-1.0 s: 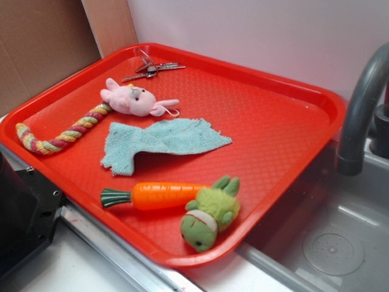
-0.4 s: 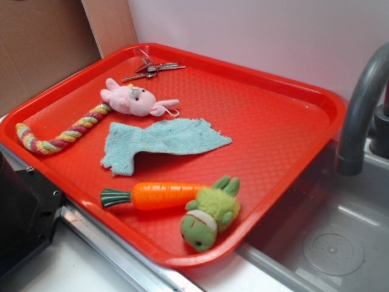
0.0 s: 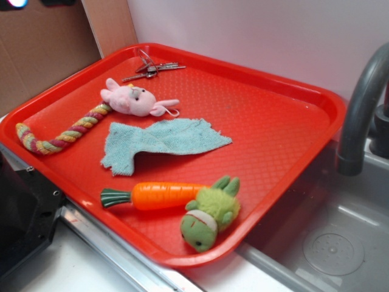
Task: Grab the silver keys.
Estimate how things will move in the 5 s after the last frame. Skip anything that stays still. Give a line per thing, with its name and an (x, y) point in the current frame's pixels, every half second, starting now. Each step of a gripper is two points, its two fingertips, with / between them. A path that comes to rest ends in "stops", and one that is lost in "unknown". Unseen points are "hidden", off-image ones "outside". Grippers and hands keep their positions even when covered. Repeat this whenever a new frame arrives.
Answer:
silver keys on a ring: (152, 68) (152, 68) (152, 68) (152, 68) (152, 68) (152, 68) (152, 68) (152, 68) (151, 68) (152, 39) (152, 21)
robot's right gripper: (35, 10)/(76, 7) (77, 35)/(115, 20) (78, 34)/(115, 19) (121, 32)/(158, 15) (138, 53)/(174, 38) (128, 57)/(166, 42) (134, 63)/(170, 52) (149, 66)/(167, 61) (155, 66)/(165, 63) (151, 32)/(161, 31) outside

